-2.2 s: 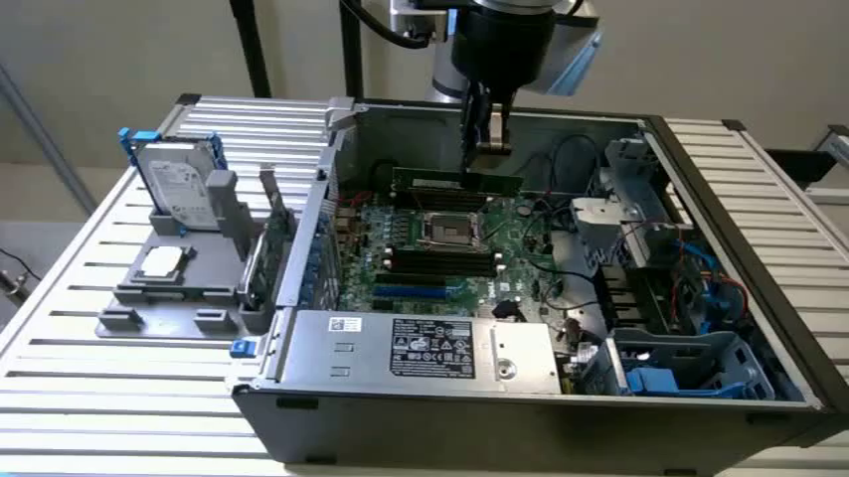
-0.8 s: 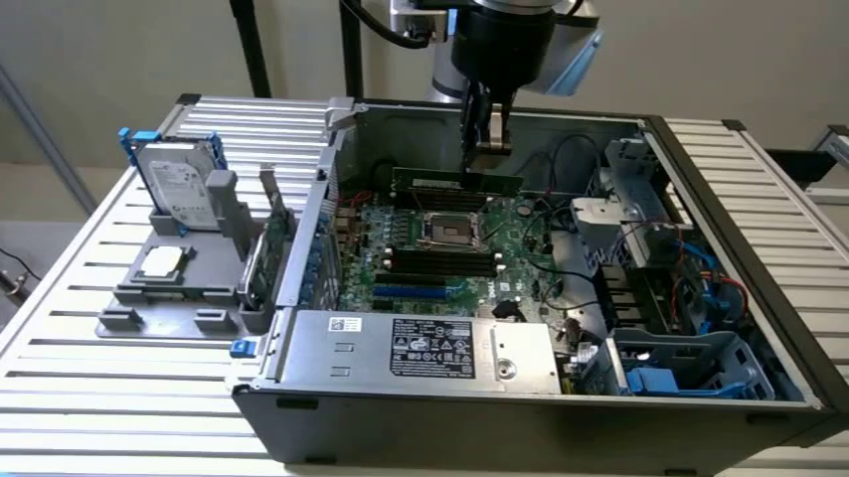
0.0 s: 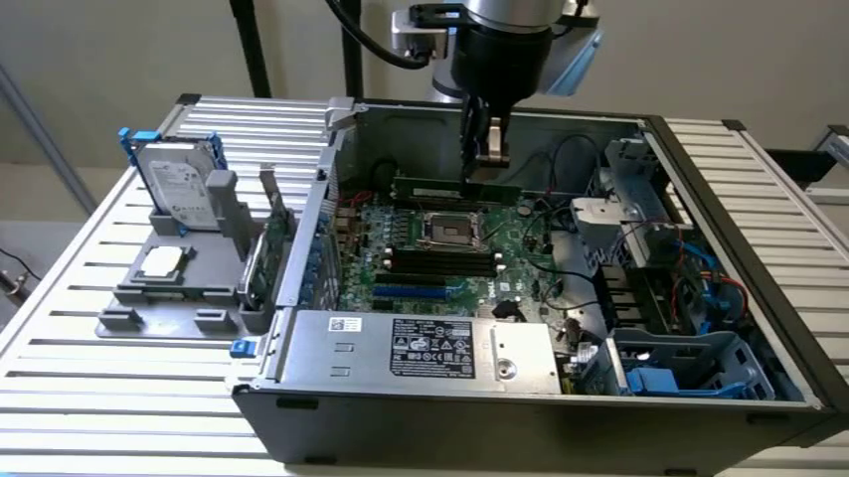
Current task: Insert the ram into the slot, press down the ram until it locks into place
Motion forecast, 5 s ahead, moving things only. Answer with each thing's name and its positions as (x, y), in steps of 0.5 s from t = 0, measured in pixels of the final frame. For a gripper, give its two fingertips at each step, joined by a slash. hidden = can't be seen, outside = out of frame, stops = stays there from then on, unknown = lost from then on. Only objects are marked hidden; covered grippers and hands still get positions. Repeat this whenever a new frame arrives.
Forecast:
green RAM stick: (458, 192) (456, 196) (453, 199) (448, 200) (448, 205) (447, 210) (448, 216) (448, 222) (448, 228) (448, 234) (447, 240)
gripper: (471, 179)/(471, 181) (470, 184)/(470, 186) (468, 188)/(468, 190) (463, 189)/(463, 191) (460, 193)/(460, 195) (459, 198)/(460, 200) (461, 204)/(461, 206) (460, 211)/(460, 213) (459, 217)/(459, 219) (458, 223)/(458, 225) (458, 226)/(458, 228)

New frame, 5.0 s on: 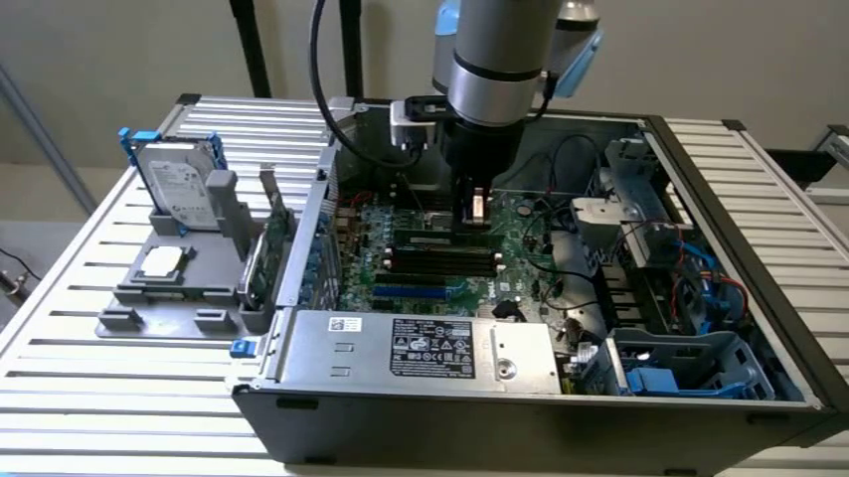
green RAM stick: (447, 240) (447, 243) (447, 246) (447, 248) (447, 250) (446, 252) (446, 253) stops
gripper: (458, 226)/(458, 228) (457, 229)/(458, 231) (457, 232)/(457, 234) (456, 235)/(456, 237) (456, 236)/(456, 238) (455, 237)/(455, 239) (455, 238)/(455, 240) stops

